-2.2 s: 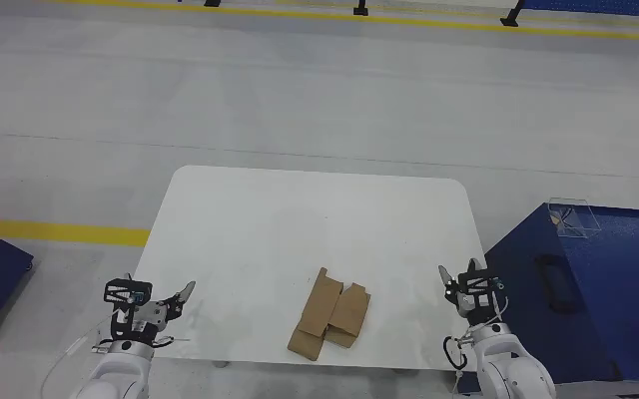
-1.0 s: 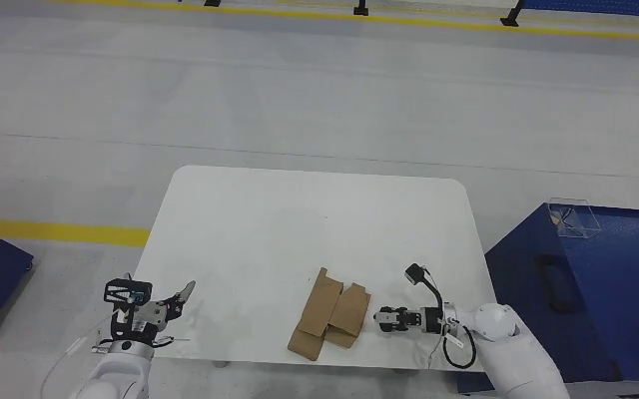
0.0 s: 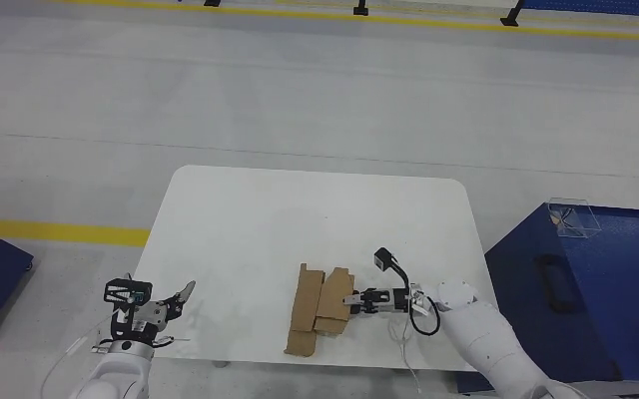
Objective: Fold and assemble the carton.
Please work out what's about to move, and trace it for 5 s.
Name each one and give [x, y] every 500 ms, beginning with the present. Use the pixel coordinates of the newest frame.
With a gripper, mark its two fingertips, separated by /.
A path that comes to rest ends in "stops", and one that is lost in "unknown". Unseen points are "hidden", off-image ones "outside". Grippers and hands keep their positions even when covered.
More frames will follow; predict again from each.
brown cardboard carton: [319, 306] [333, 281] [346, 255] [346, 254] [380, 226] [410, 188] [384, 156] [352, 211] [334, 210] [369, 191] [341, 165]
robot's right gripper: [342, 301]/[343, 301] [368, 258]/[368, 257] [388, 261]/[387, 261] [388, 261]/[387, 261] [427, 258]/[426, 258] [395, 206]/[395, 207] [422, 172]/[422, 172] [393, 225]/[392, 225] [379, 230]/[378, 229] [411, 207]/[412, 206] [403, 187]/[403, 186]

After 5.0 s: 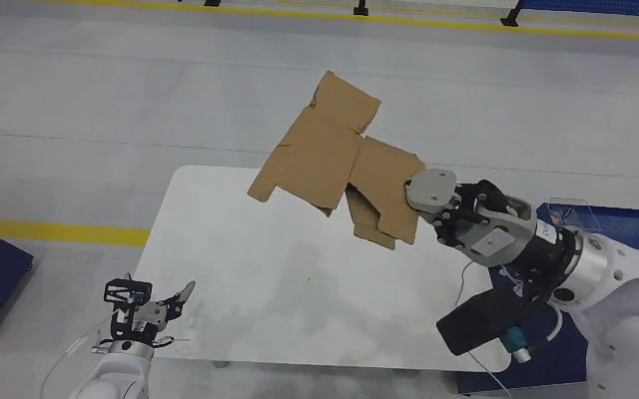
brown cardboard carton: [341, 165] [323, 232] [347, 224] [327, 270] [326, 275] [382, 233] [424, 209] [397, 227] [350, 261] [327, 284] [305, 308]
robot's left gripper: [130, 277]/[195, 284] [130, 277]/[195, 284] [130, 277]/[195, 284] [130, 277]/[195, 284] [130, 277]/[195, 284] [130, 277]/[195, 284] [130, 277]/[195, 284] [130, 277]/[195, 284] [130, 277]/[195, 284] [120, 280]/[186, 282] [217, 304]/[217, 297]
robot's right gripper: [403, 187]/[403, 186] [368, 251]/[368, 251] [441, 239]/[442, 237] [364, 299]/[363, 298] [361, 310]/[360, 309] [490, 246]/[488, 246] [398, 247]/[398, 248] [460, 265]/[458, 265] [377, 272]/[376, 272] [367, 272]/[367, 272] [337, 312]/[337, 312]

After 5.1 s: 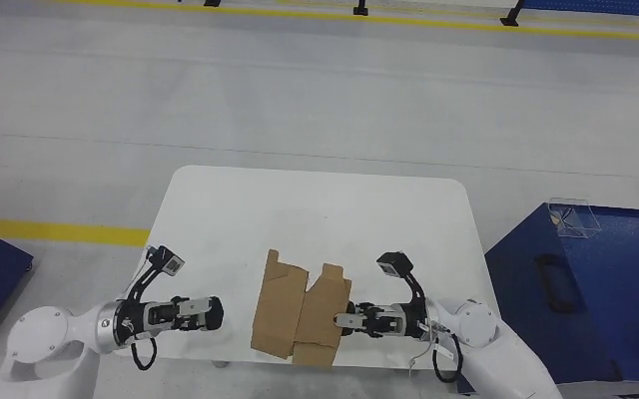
brown cardboard carton: [301, 312] [291, 324] [281, 335] [283, 286] [292, 250] [305, 254] [302, 287] [296, 327] [298, 335] [301, 331] [305, 326]
robot's left gripper: [225, 312]/[209, 302] [249, 327]/[242, 329] [250, 337]/[250, 336] [237, 268]/[236, 268] [275, 272]/[274, 272] [275, 271]/[271, 271] [173, 220]/[86, 231] [260, 274]/[199, 266] [296, 303]/[273, 290] [294, 303]/[262, 288] [251, 287]/[264, 305]
robot's right gripper: [333, 320]/[333, 319] [316, 338]/[316, 338] [319, 341]/[313, 335] [363, 322]/[346, 271] [332, 329]/[329, 278] [316, 300]/[316, 300] [324, 312]/[324, 312] [318, 362]/[318, 362] [314, 361]/[314, 360] [318, 354]/[318, 353] [324, 344]/[324, 344]

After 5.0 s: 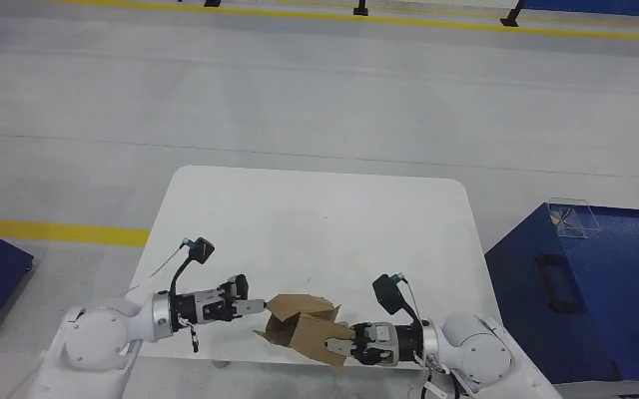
brown cardboard carton: [305, 326] [305, 333] [305, 339] [299, 320] [293, 301] [289, 291] [296, 289] [304, 287] [311, 284] [312, 278] [313, 279]
robot's left gripper: [251, 287]/[264, 305] [240, 299]/[274, 328] [255, 309]/[290, 337] [269, 317]/[297, 340] [286, 323]/[287, 323] [286, 293]/[286, 293] [307, 304]/[307, 303] [318, 318]/[318, 317] [321, 311]/[321, 310] [320, 298]/[320, 297] [323, 299]/[323, 298]
robot's right gripper: [324, 344]/[324, 344] [326, 351]/[326, 350] [324, 355]/[324, 354] [323, 365]/[323, 364] [335, 376]/[332, 336] [376, 353]/[370, 286] [386, 275]/[409, 240] [343, 307]/[371, 269] [329, 315]/[355, 278] [345, 304]/[374, 262] [351, 295]/[382, 258]

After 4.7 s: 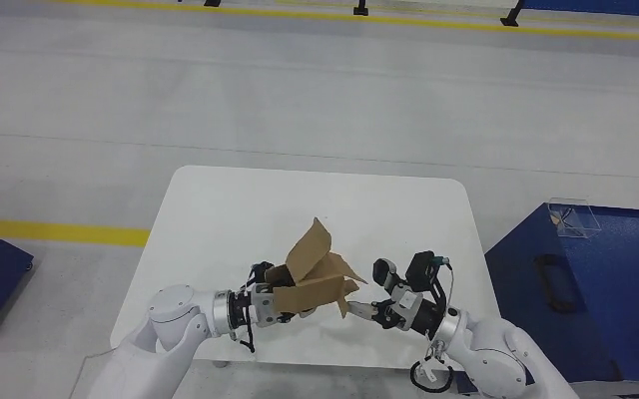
brown cardboard carton: [313, 275] [313, 281] [323, 300] [325, 297] [326, 303] [326, 304] [327, 310] [327, 304] [316, 283] [315, 281] [316, 288]
robot's left gripper: [320, 295]/[320, 294] [324, 306]/[324, 306] [329, 321]/[329, 321] [335, 321]/[335, 321] [336, 329]/[336, 328] [335, 328]/[335, 328] [338, 333]/[338, 333] [338, 328]/[338, 327] [329, 300]/[329, 299] [330, 300]/[329, 300] [332, 309]/[332, 308]
robot's right gripper: [346, 308]/[374, 265] [361, 285]/[392, 253] [350, 286]/[382, 255] [350, 289]/[383, 254] [344, 283]/[380, 249] [369, 306]/[392, 257] [345, 311]/[375, 264] [358, 305]/[385, 260] [382, 296]/[409, 255] [361, 302]/[389, 260] [348, 299]/[377, 256]

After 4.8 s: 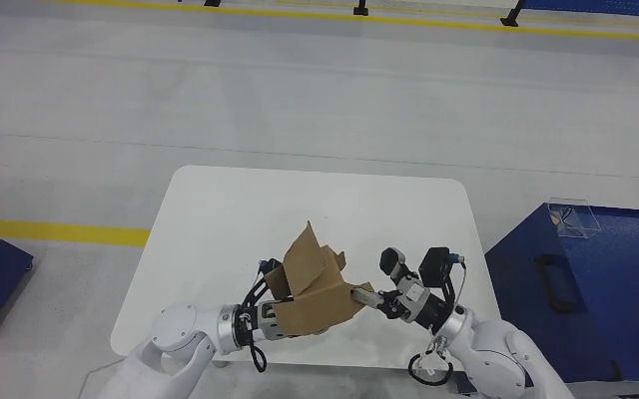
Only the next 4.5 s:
robot's left gripper: [333, 309]/[333, 308] [333, 309]/[332, 309] [333, 307]/[333, 306] [333, 311]/[333, 310] [332, 305]/[332, 304] [327, 298]/[327, 297] [329, 297]/[329, 296] [335, 308]/[335, 307] stops
robot's right gripper: [352, 294]/[383, 253] [341, 303]/[372, 257] [364, 255]/[415, 223] [335, 270]/[385, 231] [326, 281]/[376, 240] [363, 262]/[409, 236] [351, 292]/[377, 260] [356, 287]/[381, 253] [350, 292]/[378, 255] [350, 292]/[378, 254]

